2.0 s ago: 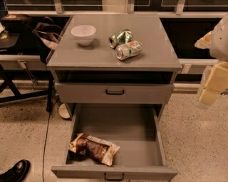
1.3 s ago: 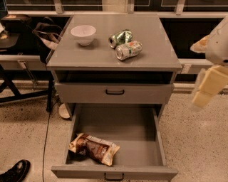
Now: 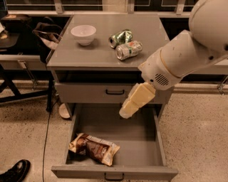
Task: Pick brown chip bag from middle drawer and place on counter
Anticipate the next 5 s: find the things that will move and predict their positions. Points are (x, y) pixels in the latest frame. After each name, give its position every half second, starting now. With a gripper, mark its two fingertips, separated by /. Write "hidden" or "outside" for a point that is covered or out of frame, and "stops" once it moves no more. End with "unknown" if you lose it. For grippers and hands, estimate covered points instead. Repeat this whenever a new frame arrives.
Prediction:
robot gripper with yellow fingers: (123, 115)/(139, 68) (116, 120)/(138, 76) (108, 121)/(131, 86) (100, 124)/(123, 94) (99, 129)/(120, 101) (97, 133)/(117, 109) (97, 139)/(115, 117) (96, 145)/(114, 124) (95, 150)/(114, 128) (95, 153)/(114, 131) (96, 154)/(114, 134)

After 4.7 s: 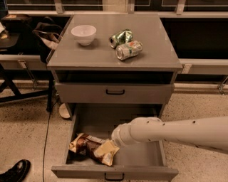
robot gripper with yellow fingers: (95, 154)/(114, 133) (96, 154)/(114, 134) (97, 153)/(114, 135) (97, 154)/(114, 136) (98, 154)/(114, 136) (97, 155)/(113, 138) (95, 157)/(111, 139) (92, 158)/(107, 141) (92, 157)/(105, 143) (95, 154)/(102, 146) (97, 153)/(101, 147)

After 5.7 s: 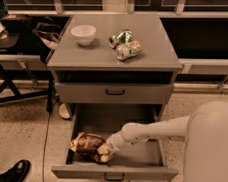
brown chip bag: (93, 146) (96, 136) (100, 126) (102, 116) (99, 109) (101, 106) (104, 91) (100, 78) (96, 62) (90, 53) (89, 48)
robot gripper with yellow fingers: (97, 152)/(102, 146) (102, 142)/(106, 136) (106, 131)/(110, 126) (109, 122)/(113, 117) (108, 114)/(112, 109) (109, 112)/(113, 106) (113, 98)/(117, 93) (110, 85)/(115, 79) (106, 70)/(110, 64) (100, 61)/(105, 55) (98, 56)/(103, 50)

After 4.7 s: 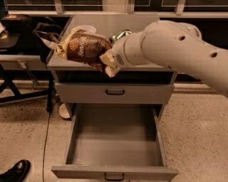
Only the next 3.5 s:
brown chip bag: (88, 50) (89, 47) (90, 45) (91, 43) stops
robot gripper with yellow fingers: (98, 58)/(103, 52) (98, 55)/(103, 50) (99, 53)/(103, 47) (99, 51)/(103, 45) stops

